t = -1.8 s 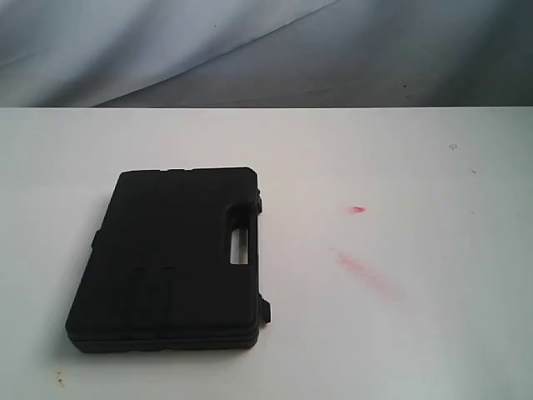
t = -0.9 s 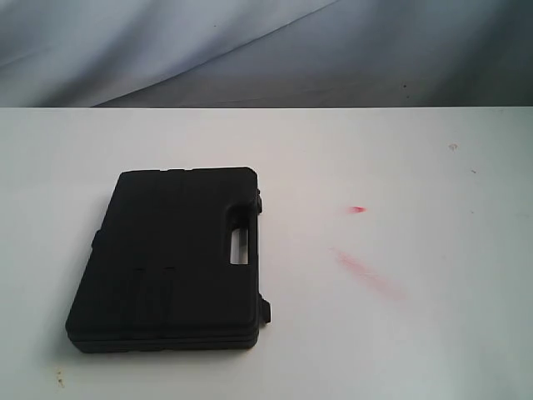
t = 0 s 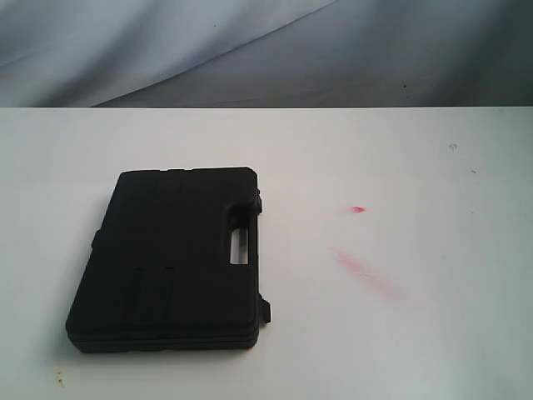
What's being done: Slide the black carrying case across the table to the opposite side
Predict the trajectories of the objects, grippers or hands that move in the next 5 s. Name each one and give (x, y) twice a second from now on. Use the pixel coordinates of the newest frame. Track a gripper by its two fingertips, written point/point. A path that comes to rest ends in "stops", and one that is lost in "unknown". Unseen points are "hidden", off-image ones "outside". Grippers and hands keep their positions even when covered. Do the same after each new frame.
robot's left gripper: outside outside outside outside outside (73, 248)/(73, 248) (228, 228)/(228, 228) (252, 217)/(267, 218) (250, 223)/(279, 222) (242, 220)/(271, 219) (249, 241)/(278, 240)

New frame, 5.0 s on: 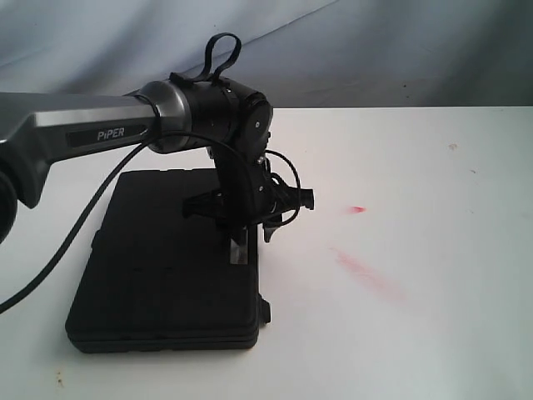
black carrying case: (172, 258) (174, 258) (193, 258) (228, 257) (248, 256) (254, 254) stops
robot's left gripper: (249, 241)/(278, 240) (257, 246)/(278, 244) (272, 247)/(283, 247) (304, 248)/(316, 247) (333, 245)/(344, 244) (336, 244)/(347, 243) (331, 247)/(357, 245) (337, 191)/(365, 193) (344, 166)/(344, 166) (360, 166)/(360, 166) (319, 122)/(319, 122)

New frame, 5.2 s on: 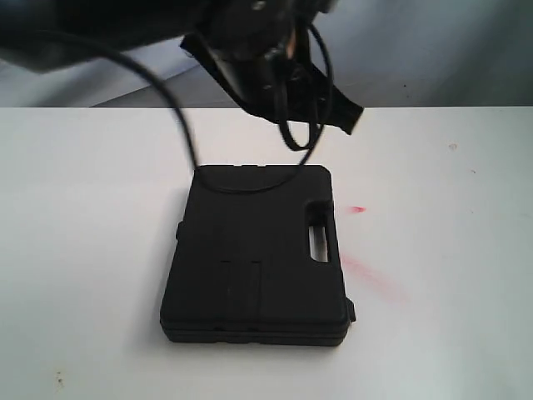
robot's left gripper: (286, 110)/(286, 110) (146, 100)/(146, 100) outside outside outside outside outside stops

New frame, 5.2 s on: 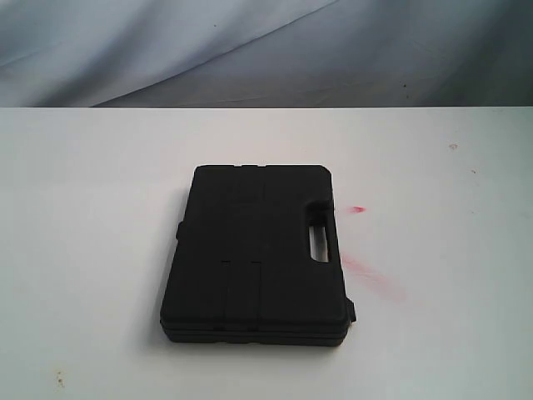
robot's right gripper: outside outside outside (502, 155)/(502, 155) (340, 193)/(340, 193) (334, 211)/(334, 211) (313, 222)/(344, 223) (316, 241)/(347, 242) (317, 243)/(345, 243) stops

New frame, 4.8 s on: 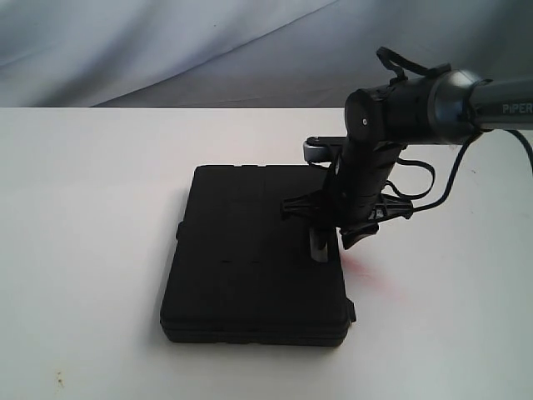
black carrying case: (257, 253) (258, 253) (302, 254) (337, 252) (371, 251) (400, 249) (403, 249) stops
robot's right gripper: (318, 245)/(344, 245) (323, 252)/(338, 252) (360, 250)/(371, 249) (431, 251)/(443, 251) (456, 250)/(468, 250) (456, 250)/(468, 250) (457, 249)/(469, 249) (461, 249)/(474, 249) (460, 248)/(473, 248) (454, 242)/(476, 242) (463, 198)/(486, 198)

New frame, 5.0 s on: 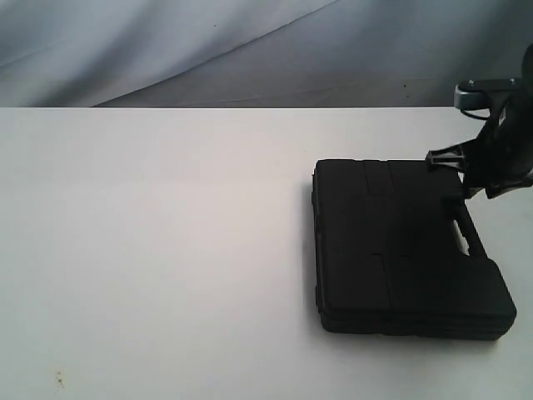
robot's right gripper: (463, 198)/(486, 198) (489, 88)/(494, 88) (527, 39)/(527, 39) outside outside outside outside outside outside outside outside

